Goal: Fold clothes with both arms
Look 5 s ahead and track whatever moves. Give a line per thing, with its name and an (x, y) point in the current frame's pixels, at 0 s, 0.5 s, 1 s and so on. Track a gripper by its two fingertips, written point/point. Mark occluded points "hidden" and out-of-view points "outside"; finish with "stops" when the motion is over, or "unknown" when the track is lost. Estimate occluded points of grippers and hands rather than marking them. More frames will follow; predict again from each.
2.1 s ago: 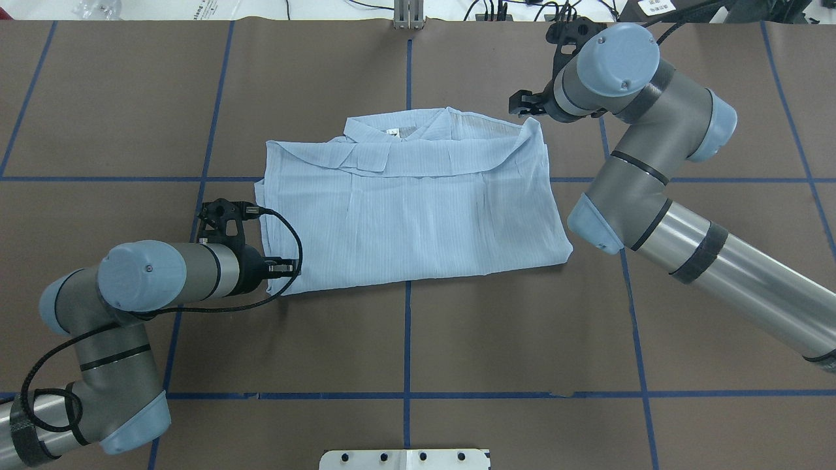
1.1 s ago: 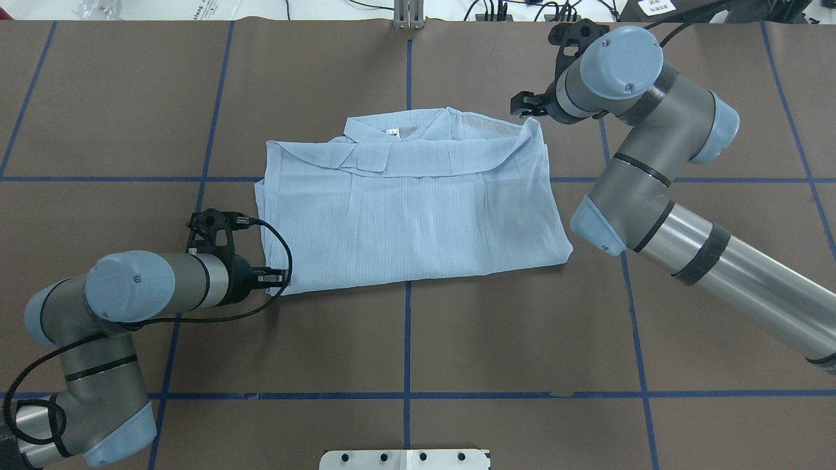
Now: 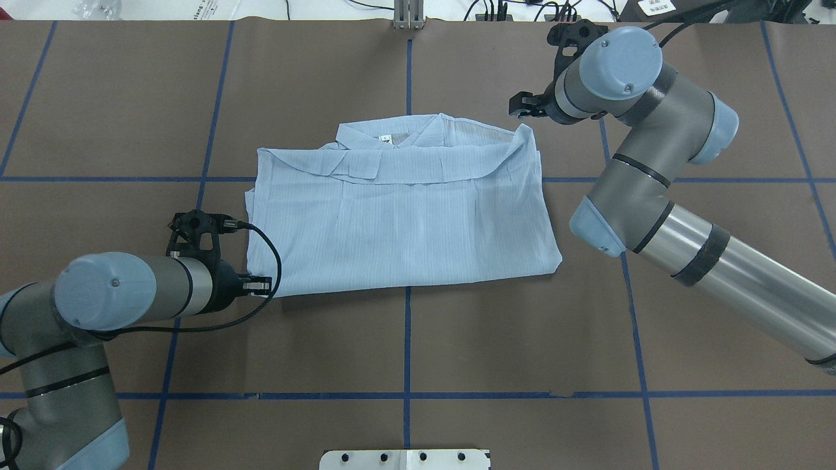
light blue collared shirt: (402, 211) (385, 206) (361, 180) (345, 166) stops
robot's left gripper: (262, 281)/(263, 281) (223, 195)/(224, 196) (233, 92)/(234, 92) (235, 60)/(240, 62) (217, 71)/(257, 84) (212, 73)/(255, 86) stops
robot's right gripper: (525, 115)/(573, 117) (515, 120)/(562, 123) (479, 138)/(527, 145) (449, 152)/(498, 162) (416, 182)/(464, 200) (410, 224)/(453, 247) (416, 228)/(453, 248) (413, 226)/(447, 244) (415, 229)/(444, 244) (418, 230)/(452, 248) (419, 232)/(453, 250)

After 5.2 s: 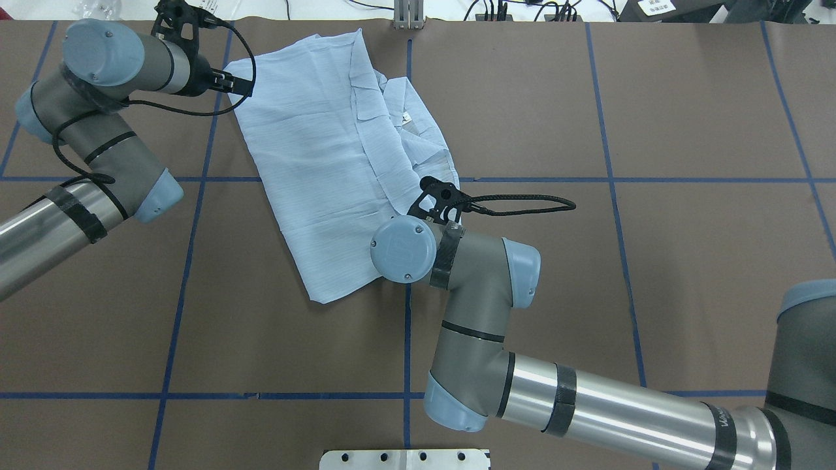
light blue collared shirt: (344, 164) (344, 164) (344, 164) (344, 164) (344, 164) (344, 164) (344, 164) (344, 164) (344, 165) (349, 167) (378, 208)
robot's left gripper: (209, 75)/(251, 88) (208, 76)/(251, 89) (210, 76)/(253, 89) (224, 123)/(266, 128) (259, 237)/(300, 234) (285, 284)/(318, 275) (300, 291)/(329, 283) (309, 291)/(331, 285) (318, 291)/(323, 290) (326, 291)/(326, 291) (350, 312)/(350, 312)
robot's right gripper: (419, 234)/(452, 252) (421, 241)/(443, 253) (427, 245)/(428, 246) (421, 241)/(422, 241) (420, 240)/(421, 240) (419, 239)/(420, 240) (419, 239)/(420, 240) (419, 239)/(420, 240) (419, 239)/(420, 239) (432, 241)/(433, 242) (475, 291)/(476, 291)

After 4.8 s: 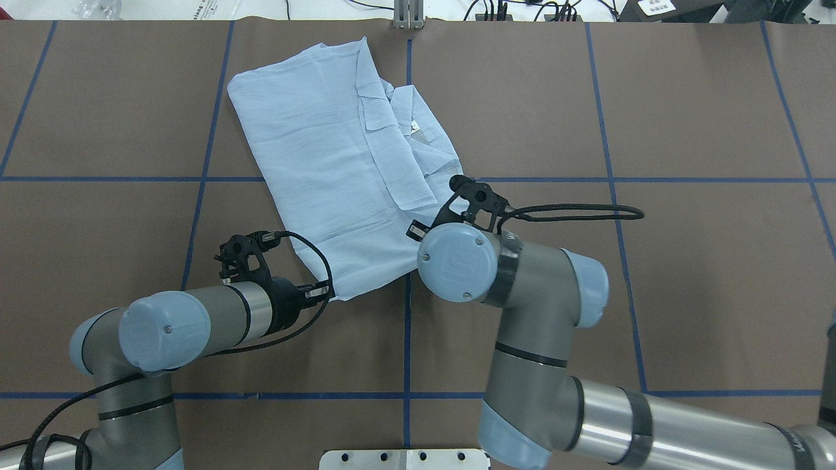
light blue collared shirt: (351, 168) (398, 241) (404, 266) (401, 253) (399, 241) (397, 229) (397, 222) (396, 215) stops
robot's left gripper: (338, 295)/(338, 295) (361, 343)/(361, 342) (359, 372)/(359, 372) (352, 325)/(353, 325) (337, 237)/(338, 236) (324, 179)/(324, 179) (307, 161)/(307, 161) (307, 163)/(307, 163) (304, 157)/(323, 156) (260, 134)/(304, 142) (177, 112)/(221, 131)
robot's right gripper: (459, 255)/(459, 256) (487, 334)/(488, 335) (489, 342)/(489, 342) (470, 281)/(471, 281) (455, 235)/(456, 235) (438, 196)/(439, 196) (419, 160)/(420, 160) (416, 144)/(416, 145) (408, 127)/(426, 133) (385, 121)/(429, 135) (423, 115)/(472, 122)

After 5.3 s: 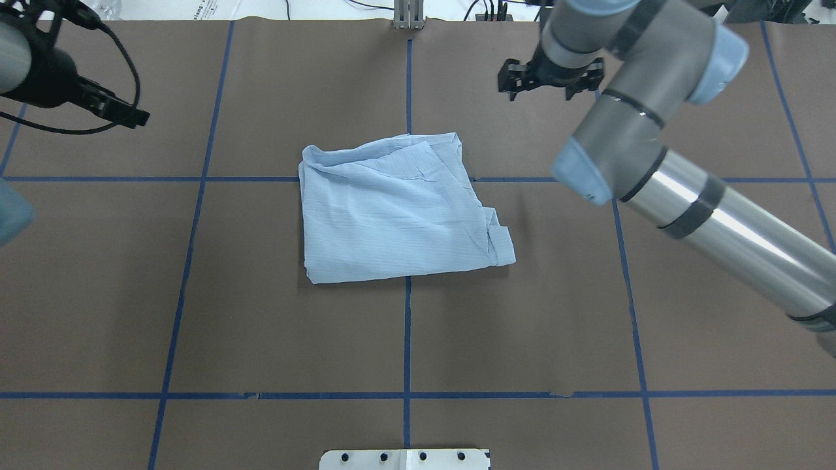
robot's left gripper: (95, 89)/(142, 118) outside outside outside outside outside outside outside outside stops
robot's right gripper: (519, 96)/(571, 95) (736, 93)/(786, 77) outside outside outside outside outside stops

